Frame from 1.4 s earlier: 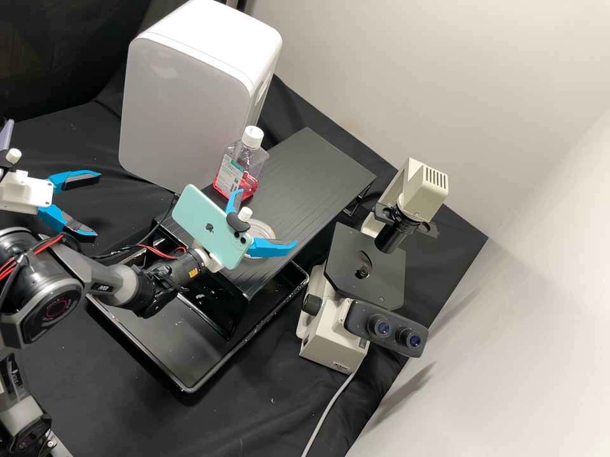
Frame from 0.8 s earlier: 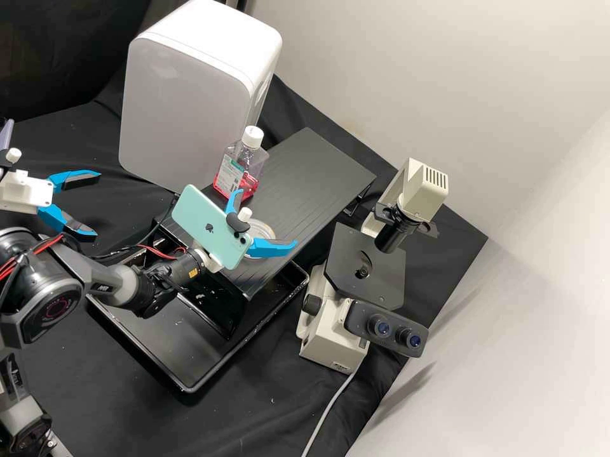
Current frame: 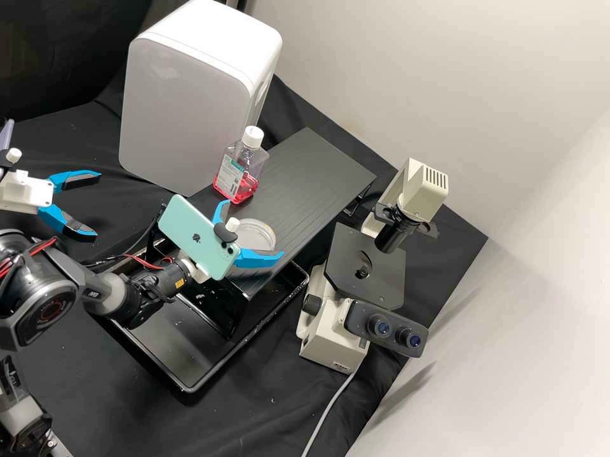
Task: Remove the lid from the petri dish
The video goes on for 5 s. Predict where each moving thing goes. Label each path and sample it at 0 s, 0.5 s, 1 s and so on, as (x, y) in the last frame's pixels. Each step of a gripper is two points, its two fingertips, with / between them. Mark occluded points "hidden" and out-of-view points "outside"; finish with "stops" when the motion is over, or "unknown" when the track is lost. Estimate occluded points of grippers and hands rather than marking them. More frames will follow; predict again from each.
clear petri dish lid: (254, 237) (254, 237) (254, 237) (254, 237) (254, 237) (254, 237) (254, 237) (255, 235) (256, 231) (256, 227) (235, 205)
robot's right gripper: (279, 255)/(228, 204) (279, 259)/(229, 209) (278, 260)/(229, 210) (276, 255)/(238, 216) (277, 254)/(238, 216) (277, 254)/(238, 215) (280, 247)/(240, 206) (259, 220)/(214, 184) (247, 213)/(200, 179) (248, 220)/(203, 187) (248, 224)/(203, 191)

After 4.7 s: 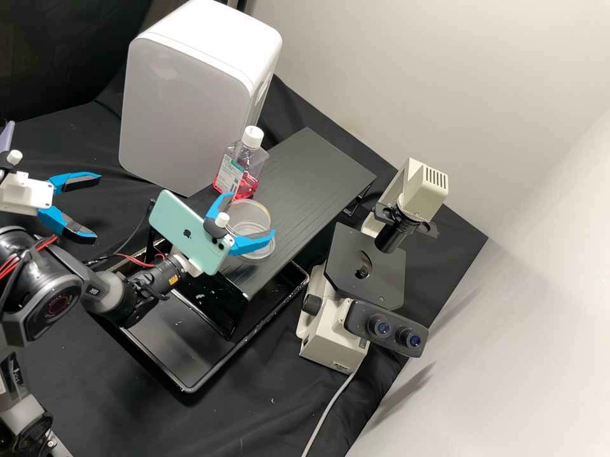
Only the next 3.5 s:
clear petri dish lid: (248, 218) (231, 203) (225, 202) (224, 204) (225, 208) (225, 211) (225, 213) (223, 218)
robot's left gripper: (87, 235)/(94, 179) (87, 235)/(94, 179) (87, 235)/(94, 179) (87, 236)/(94, 179) (87, 236)/(94, 179) (87, 236)/(94, 179) (88, 232)/(92, 173) (91, 212)/(77, 151)
robot's right gripper: (271, 235)/(229, 196) (251, 215)/(204, 180) (246, 215)/(199, 182) (249, 222)/(204, 188) (250, 227)/(200, 190) (252, 231)/(194, 189) (254, 232)/(197, 186) (218, 225)/(154, 177)

